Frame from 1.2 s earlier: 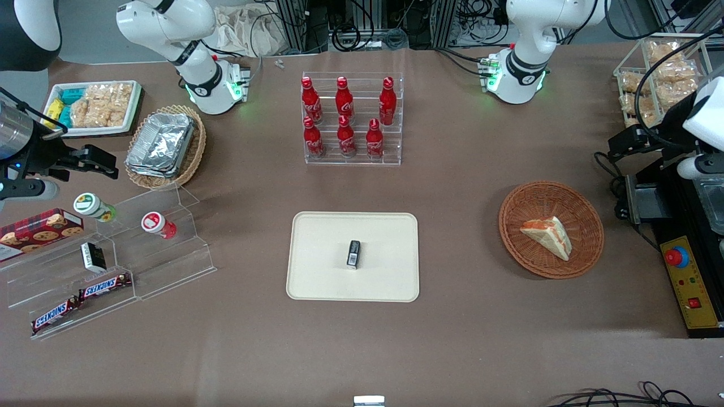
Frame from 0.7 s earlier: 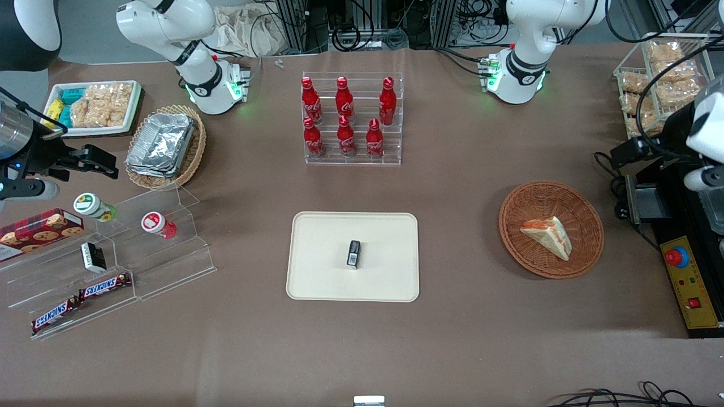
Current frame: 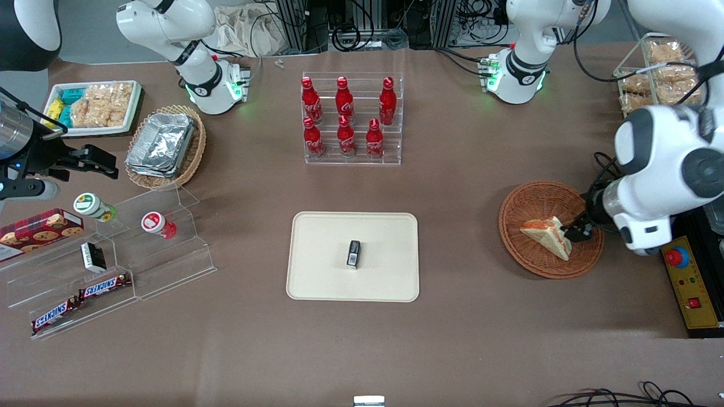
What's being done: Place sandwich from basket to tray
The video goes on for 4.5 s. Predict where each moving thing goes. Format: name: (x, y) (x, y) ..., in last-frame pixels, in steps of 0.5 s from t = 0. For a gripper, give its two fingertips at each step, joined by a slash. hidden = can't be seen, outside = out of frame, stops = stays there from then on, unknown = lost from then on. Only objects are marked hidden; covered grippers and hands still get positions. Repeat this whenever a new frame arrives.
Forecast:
triangular sandwich: (549, 236) (549, 236) (515, 228) (481, 220) (447, 213) (409, 240) (402, 250) stops
right gripper: (565, 227)/(571, 239) (556, 226)/(551, 245) (518, 221)/(520, 235) (479, 215)/(487, 225) (440, 210)/(455, 216) (402, 243)/(417, 245) (394, 254)/(410, 256) (417, 254)/(436, 258) (496, 225)/(516, 233) (567, 183)/(585, 194)

